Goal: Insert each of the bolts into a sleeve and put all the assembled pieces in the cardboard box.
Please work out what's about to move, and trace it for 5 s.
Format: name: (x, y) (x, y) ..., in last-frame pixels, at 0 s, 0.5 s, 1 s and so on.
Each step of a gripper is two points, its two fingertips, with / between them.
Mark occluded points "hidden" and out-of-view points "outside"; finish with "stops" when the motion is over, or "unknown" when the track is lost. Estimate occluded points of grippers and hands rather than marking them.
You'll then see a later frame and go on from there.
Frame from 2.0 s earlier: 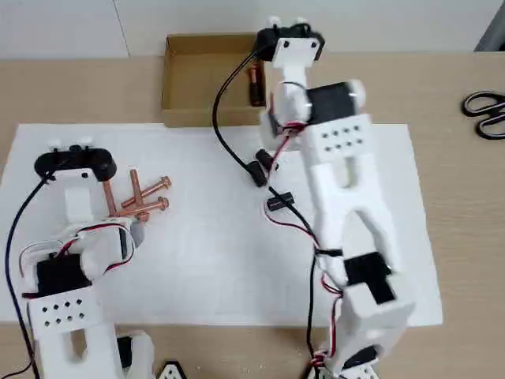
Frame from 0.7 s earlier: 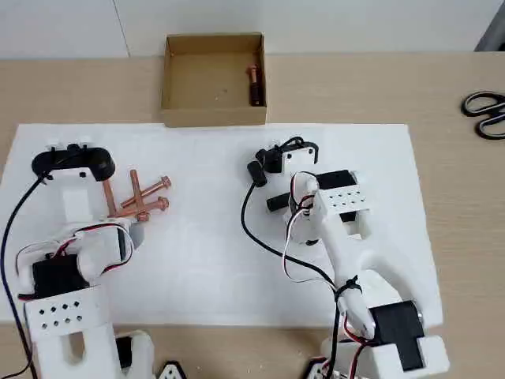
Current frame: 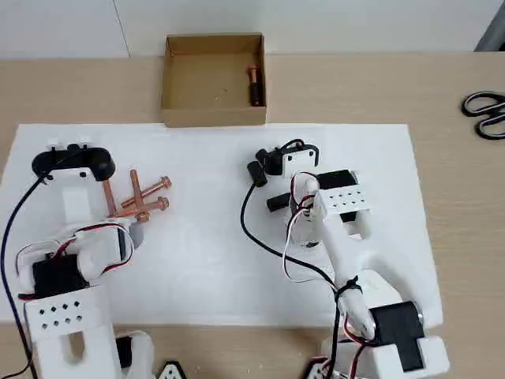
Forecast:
black sleeve: (310, 235) (310, 235) (310, 235) (311, 235) (312, 229) (315, 220) stops
left gripper: (140, 229)/(117, 227) (140, 229)/(117, 227) (140, 229)/(116, 227) (139, 229)/(116, 227) (142, 220)/(119, 216) (150, 200)/(129, 191) (155, 193)/(139, 182) (161, 194)/(146, 180) (168, 197)/(153, 181) (170, 187)/(160, 177) (175, 174)/(167, 168)
right gripper: (297, 241)/(320, 238) (297, 235)/(320, 231) (299, 235)/(320, 231) (301, 235)/(320, 231) (303, 230)/(320, 226) (306, 221)/(322, 217) stops

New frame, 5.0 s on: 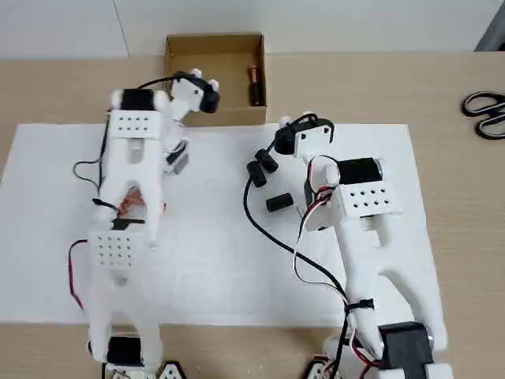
copper bolt: hidden (149, 180) (145, 175) (145, 175) (146, 176) (146, 177) (150, 174) hidden hidden (143, 181) (154, 208)
left gripper: (175, 174)/(167, 168) (166, 169)/(158, 164) (134, 171)/(125, 164) (144, 174)/(134, 166) (154, 174)/(145, 166) (160, 175)/(151, 168) (161, 172)/(153, 165) (164, 158)/(156, 154) (159, 153)/(149, 151) (152, 165)/(140, 164) (163, 195)/(151, 193)
right gripper: (309, 222)/(326, 217) (311, 229)/(327, 224) (311, 230)/(327, 225) (311, 230)/(327, 225) (311, 229)/(327, 224) (310, 227)/(327, 223) (310, 227)/(327, 222) (310, 227)/(327, 222) (310, 227)/(327, 222) (309, 222)/(325, 217) (306, 212)/(323, 207)

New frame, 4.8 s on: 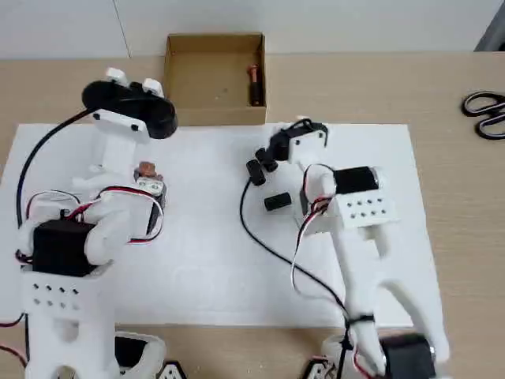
copper bolt: (145, 193) (167, 230) (172, 241) (175, 243) (173, 222) (169, 197) (166, 172) (204, 147) (248, 149) (242, 166) (245, 178)
left gripper: (153, 178)/(140, 177) (177, 220)/(167, 217) (182, 230)/(173, 226) (186, 232)/(177, 228) (183, 209)/(173, 206) (177, 180)/(167, 179) (172, 152)/(161, 152) (209, 126)/(197, 126) (253, 129)/(240, 129) (245, 146)/(232, 147) (249, 158)/(234, 159)
right gripper: (306, 216)/(323, 211) (306, 207)/(323, 202) (306, 207)/(323, 202) (306, 207)/(323, 202) (309, 204)/(326, 199) (312, 200)/(330, 195) (315, 196)/(335, 190) (303, 204)/(321, 200) (281, 217)/(299, 212) (264, 223)/(282, 218) (263, 220)/(281, 213)

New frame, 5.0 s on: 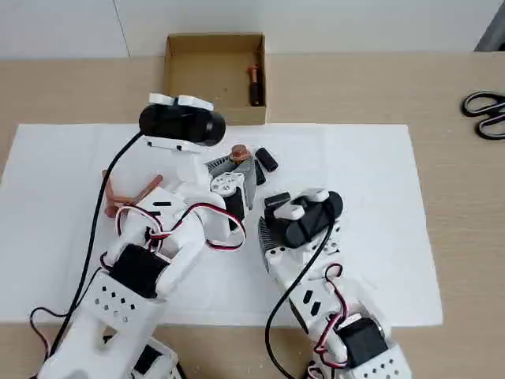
copper bolt: (245, 178) (259, 178) (260, 183) (262, 188) (262, 196) (263, 204) (265, 213) (268, 222) (271, 231) (270, 236) (286, 235)
black sleeve: (273, 220) (270, 223) (270, 225) (269, 228) (269, 230) (269, 232) (270, 233) (271, 234) (272, 235) (271, 240) (287, 238)
left gripper: (249, 158)/(234, 159) (262, 158)/(248, 159) (263, 163)/(248, 164) (264, 168)/(250, 170) (265, 176)/(250, 178) (266, 185)/(251, 186) (265, 195)/(246, 192) (264, 206)/(241, 197) (263, 216)/(235, 201) (224, 184)/(170, 185) (167, 192)/(118, 195)
right gripper: (263, 220)/(281, 213) (260, 223)/(279, 217) (260, 226)/(278, 220) (260, 229)/(278, 223) (260, 231)/(278, 225) (260, 233)/(278, 226) (260, 231)/(278, 225) (260, 229)/(278, 223) (260, 227)/(279, 221) (258, 229)/(276, 223) (275, 227)/(294, 220)

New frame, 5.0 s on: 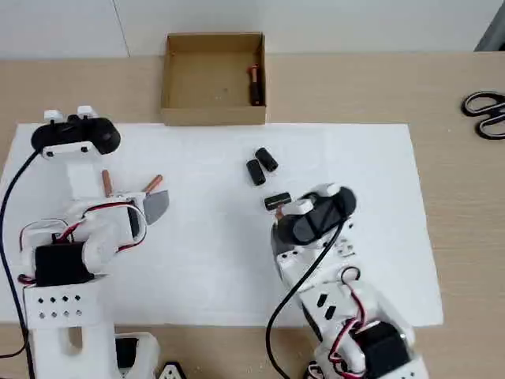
copper bolt: (286, 235) (264, 121) hidden hidden hidden hidden hidden hidden (242, 86) stops
black sleeve: (287, 238) (265, 126) hidden hidden hidden hidden hidden hidden (242, 92) stops
right gripper: (275, 227)/(294, 220) (251, 117)/(269, 111) (244, 79)/(260, 74) (238, 41)/(252, 37) (235, 50)/(248, 46) (226, 75)/(240, 70) (227, 80)/(244, 75) (233, 60)/(251, 54) (255, 37)/(275, 32) (267, 54)/(289, 49) (266, 95)/(288, 91)

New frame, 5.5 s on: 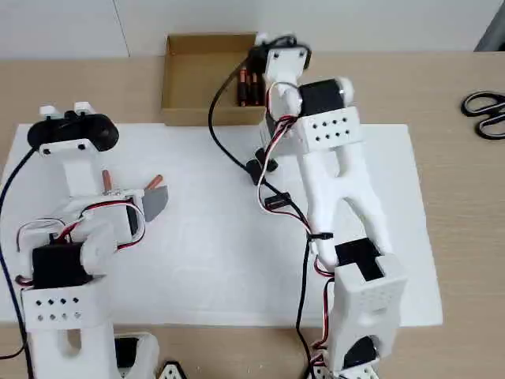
black sleeve: (278, 201) (278, 201) (278, 201) hidden hidden hidden hidden (301, 197) (296, 199) stops
left gripper: (166, 186)/(117, 191) (166, 186)/(117, 191) (166, 188)/(117, 192) (126, 183)/(80, 195) (68, 185)/(25, 206) (67, 186)/(24, 207) (68, 188)/(25, 208) (68, 188)/(25, 208) (86, 188)/(42, 203) (91, 188)/(46, 202) (91, 188)/(46, 202)
right gripper: (265, 137)/(288, 133) (272, 186)/(295, 180) (277, 198)/(290, 181) (275, 206)/(282, 184) (275, 211)/(277, 188) (278, 211)/(280, 192) (279, 210)/(282, 194) (290, 202)/(301, 192) (288, 201)/(302, 194) stops

